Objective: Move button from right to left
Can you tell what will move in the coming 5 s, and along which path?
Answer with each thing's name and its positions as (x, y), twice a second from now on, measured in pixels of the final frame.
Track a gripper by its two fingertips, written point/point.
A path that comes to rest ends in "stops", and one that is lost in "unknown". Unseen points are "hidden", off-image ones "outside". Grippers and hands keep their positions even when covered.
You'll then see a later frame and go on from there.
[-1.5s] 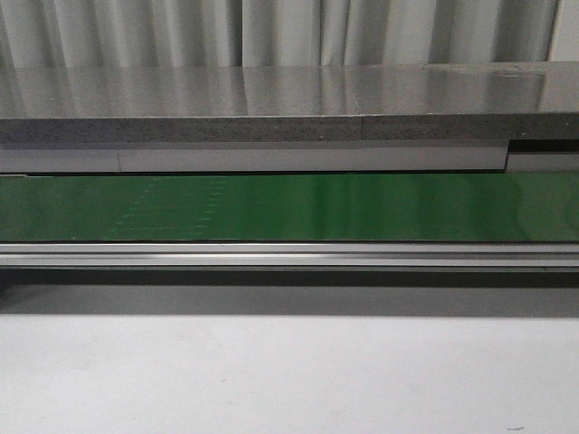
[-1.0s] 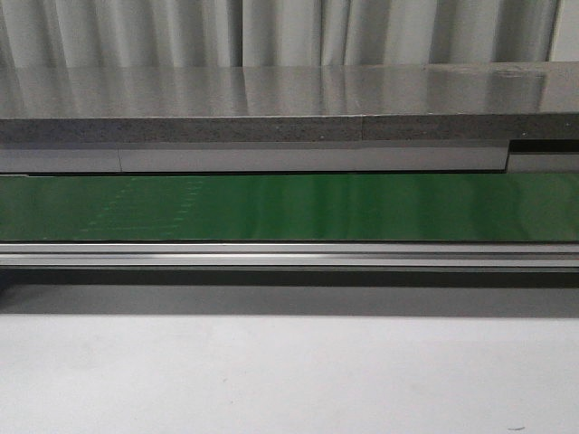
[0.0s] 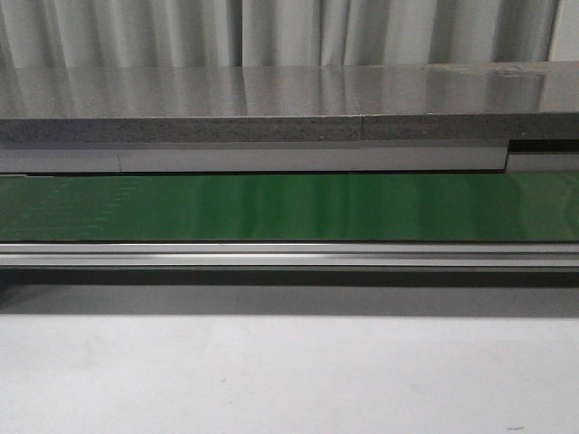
yellow and black push button: hidden hidden hidden hidden hidden (575, 182) (555, 190) (512, 191) (470, 191) (428, 191) (387, 192)

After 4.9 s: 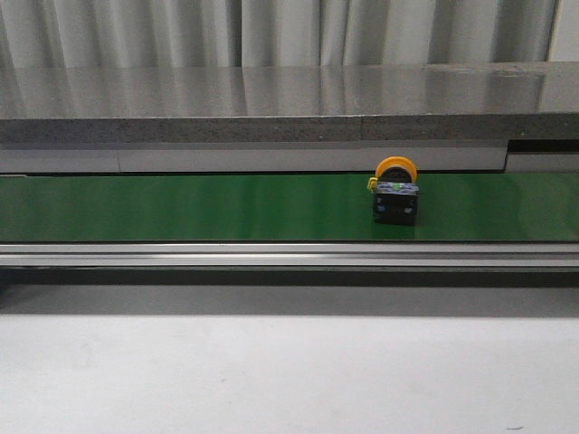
yellow and black push button: (394, 192) (355, 192) (316, 192) (276, 192) (237, 192) (198, 192) (160, 193) (124, 193) (105, 178) hidden hidden
gripper: outside outside outside outside outside outside (38, 142)/(124, 134) (70, 190)/(142, 186) (83, 192)/(134, 187) outside outside

